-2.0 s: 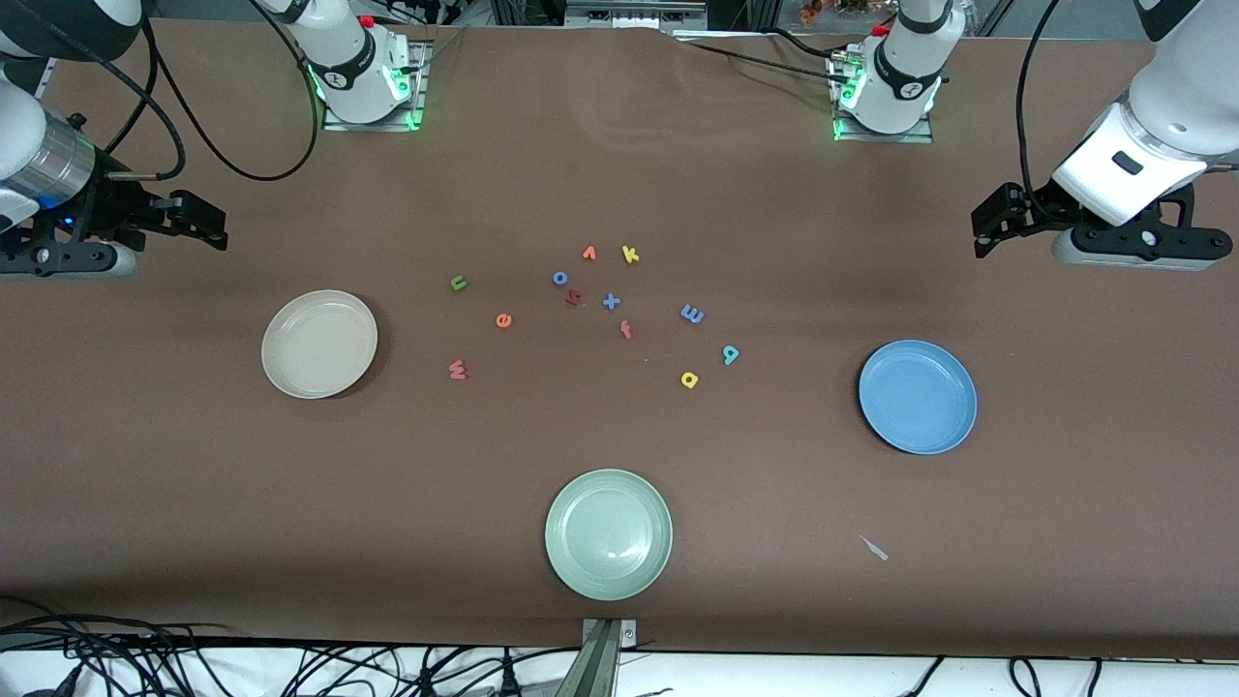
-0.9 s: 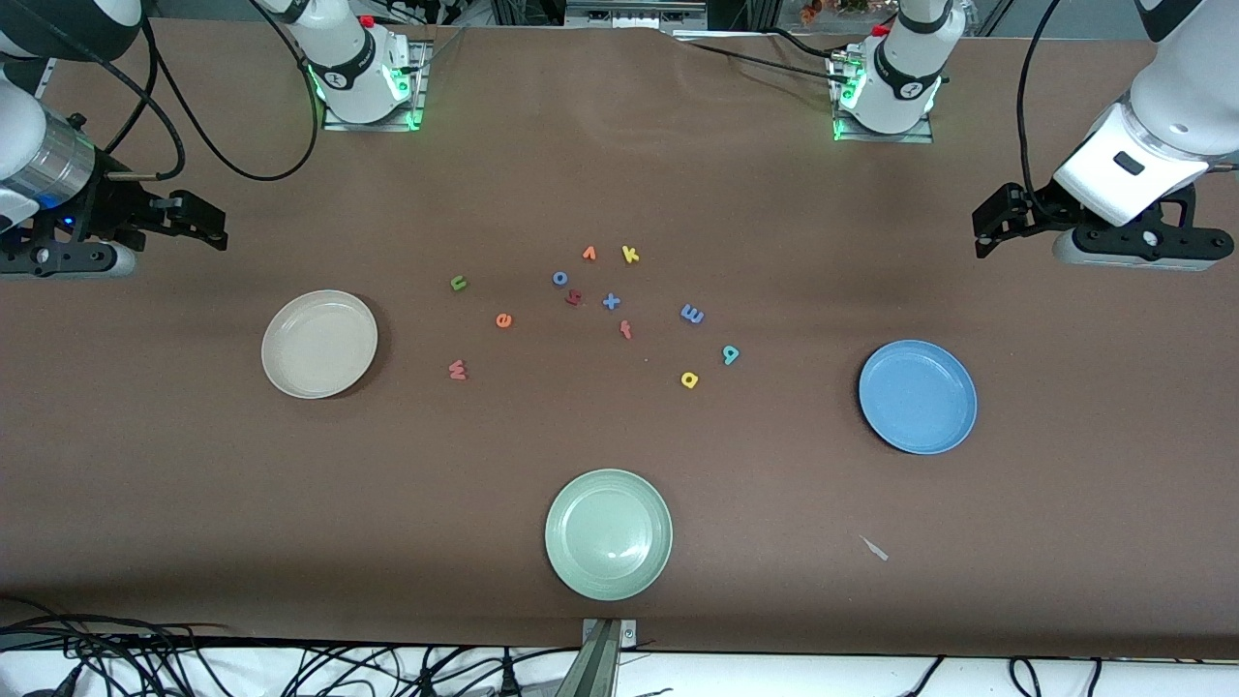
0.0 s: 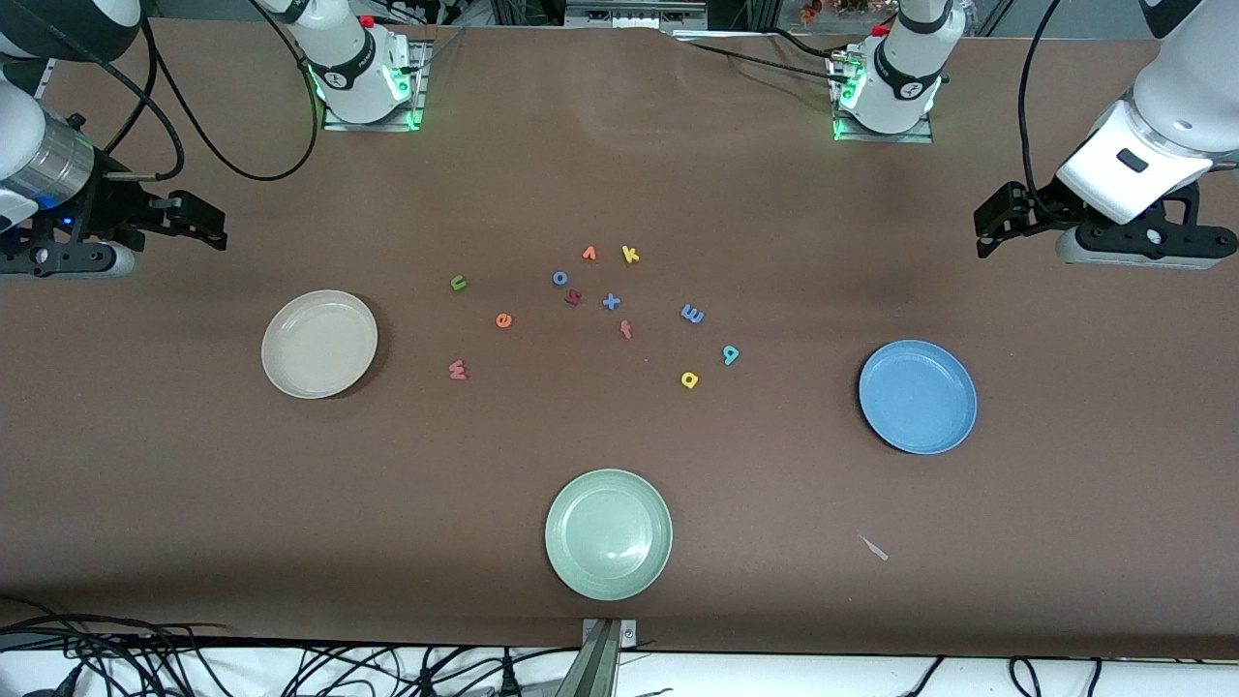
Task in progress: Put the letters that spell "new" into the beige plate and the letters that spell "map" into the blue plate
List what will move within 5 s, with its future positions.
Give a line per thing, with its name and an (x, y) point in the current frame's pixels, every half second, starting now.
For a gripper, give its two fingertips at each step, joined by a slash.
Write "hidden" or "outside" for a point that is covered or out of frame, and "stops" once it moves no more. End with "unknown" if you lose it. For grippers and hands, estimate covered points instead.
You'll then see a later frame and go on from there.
robot's left gripper: (981, 251)/(1060, 256) (980, 250)/(1060, 256) (982, 250)/(1062, 257) (981, 252)/(1061, 259) (981, 252)/(1061, 259) (979, 252)/(1058, 259) (866, 288)/(933, 295) (739, 306)/(794, 286) (680, 307)/(721, 277) (666, 308)/(700, 274) (675, 322)/(705, 287)
robot's right gripper: (147, 246)/(222, 244) (147, 246)/(222, 244) (148, 246)/(222, 244) (148, 246)/(222, 244) (150, 246)/(224, 244) (155, 249)/(229, 247) (239, 282)/(308, 274) (327, 346)/(389, 333) (409, 379)/(462, 365) (424, 380)/(473, 367) (436, 378)/(470, 369)

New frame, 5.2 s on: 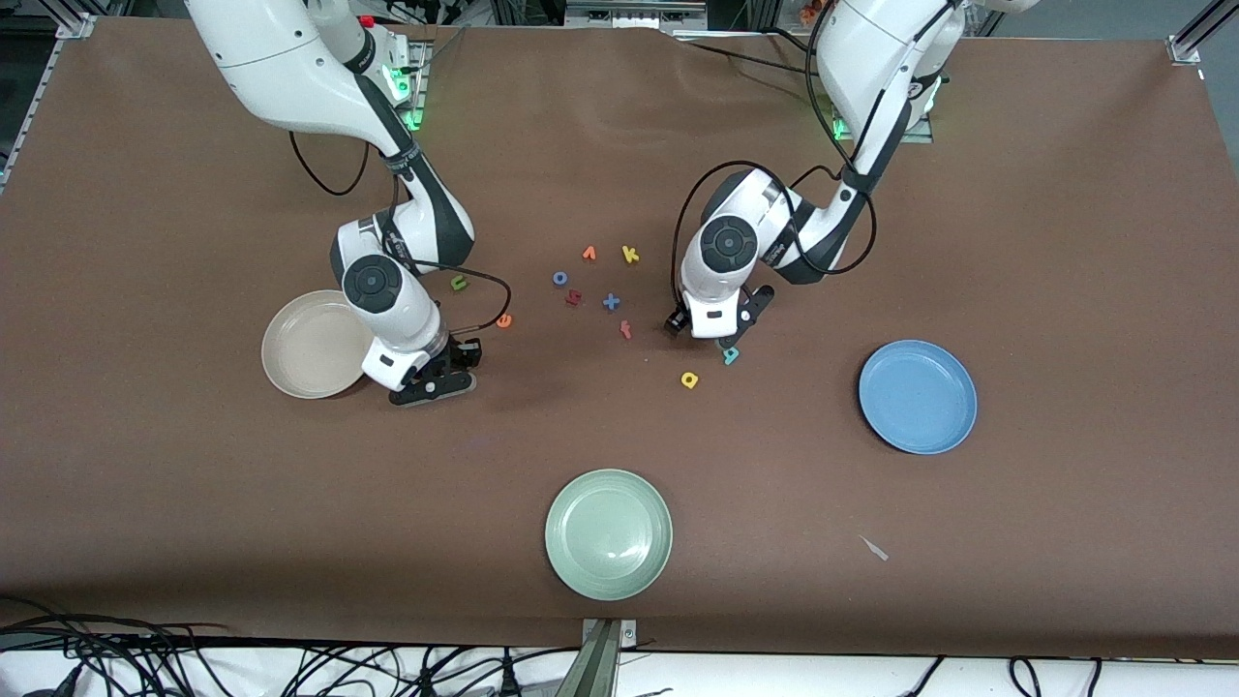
robot's left gripper: (676, 323)/(703, 291) (679, 322)/(692, 307) (688, 323)/(696, 312) (756, 341)/(768, 332) (847, 352)/(862, 347) (910, 372)/(926, 370) (846, 366)/(898, 371) (744, 341)/(796, 359) (677, 351)/(724, 374) (669, 362)/(710, 390) (670, 370)/(709, 395)
robot's right gripper: (442, 378)/(467, 372) (449, 378)/(463, 374) (398, 368)/(413, 363) (327, 336)/(341, 330) (319, 328)/(353, 313) (352, 310)/(400, 289) (404, 295)/(452, 277) (424, 287)/(469, 268) (435, 287)/(476, 269) (441, 286)/(471, 272) (446, 285)/(466, 276)

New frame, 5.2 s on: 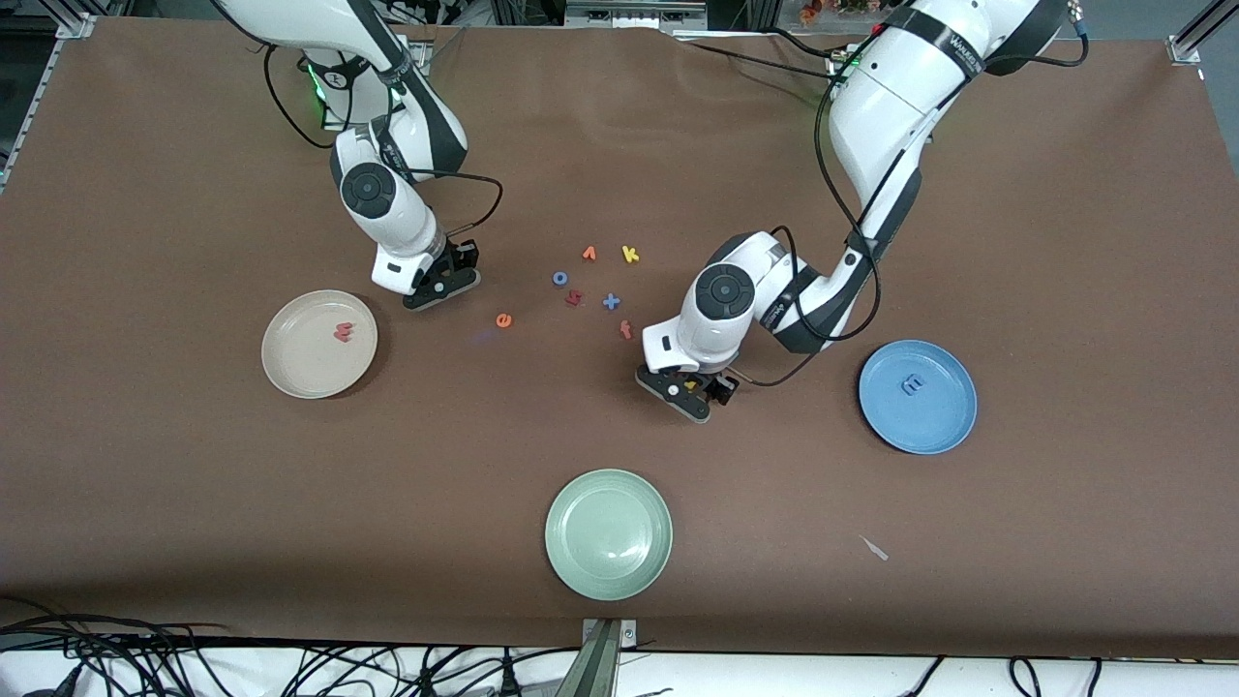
yellow letter a: (689, 379) (696, 385) (700, 388) hidden hidden hidden hidden (918, 401) stops
robot's left gripper: (670, 371)/(707, 396) (678, 377)/(706, 395) (692, 388)/(705, 396) (699, 394)/(712, 401) (792, 377)/(807, 384) (903, 385)/(917, 393) (863, 370)/(900, 395) (792, 353)/(840, 379) (723, 347)/(768, 370) (715, 340)/(753, 363) (717, 344)/(745, 361)
robot's right gripper: (447, 285)/(465, 277) (451, 285)/(463, 279) (451, 285)/(463, 279) (403, 299)/(415, 293) (345, 323)/(357, 316) (320, 344)/(341, 335) (354, 338)/(406, 323) (437, 321)/(488, 319) (473, 310)/(520, 314) (476, 313)/(520, 317) (484, 316)/(515, 319)

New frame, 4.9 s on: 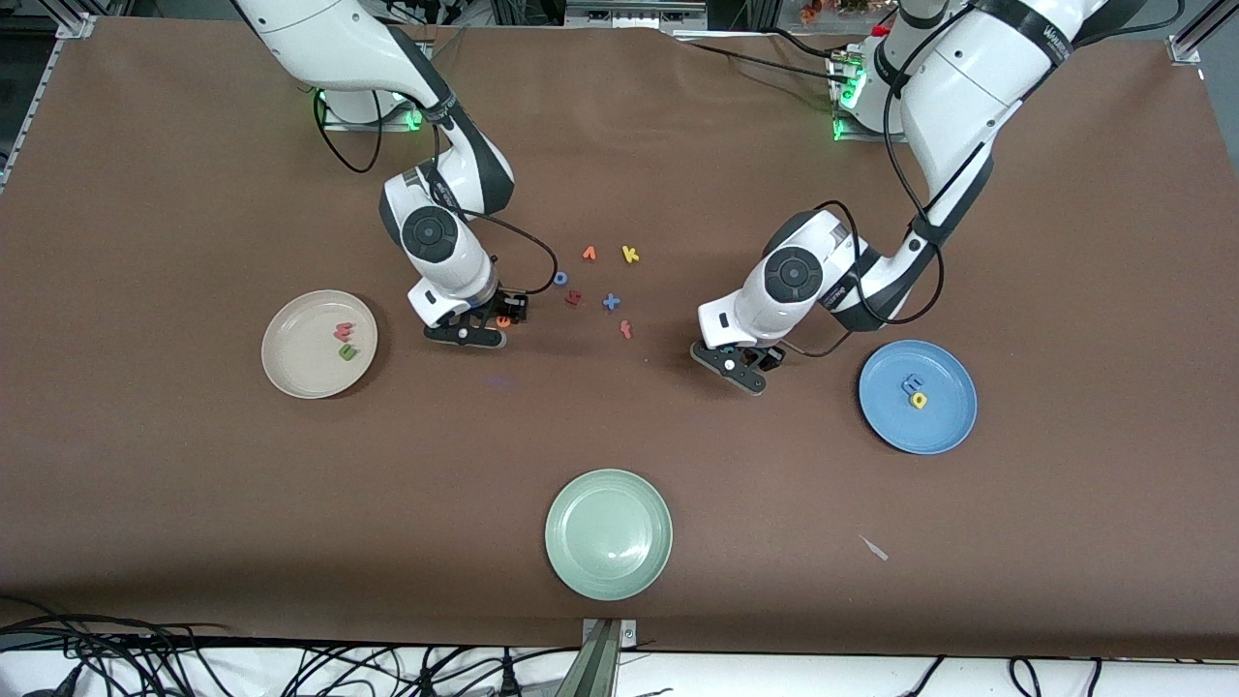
orange letter e: (503, 319) (503, 319) (502, 321) (424, 328) (357, 333) stops
robot's left gripper: (715, 342)/(747, 362) (724, 349)/(742, 359) (732, 355)/(746, 363) (834, 380)/(848, 389) (886, 378)/(913, 399) (827, 363)/(874, 398) (834, 341)/(894, 370) (917, 315)/(992, 335) (982, 260)/(1059, 270) (985, 250)/(1062, 259) (982, 239)/(1058, 246)
robot's right gripper: (483, 316)/(515, 319) (489, 317)/(512, 320) (495, 319)/(509, 321) (418, 329)/(433, 328) (334, 332)/(350, 328) (314, 331)/(348, 320) (273, 303)/(333, 288) (240, 271)/(307, 256) (199, 263)/(270, 248) (143, 253)/(217, 245) (131, 253)/(204, 247)

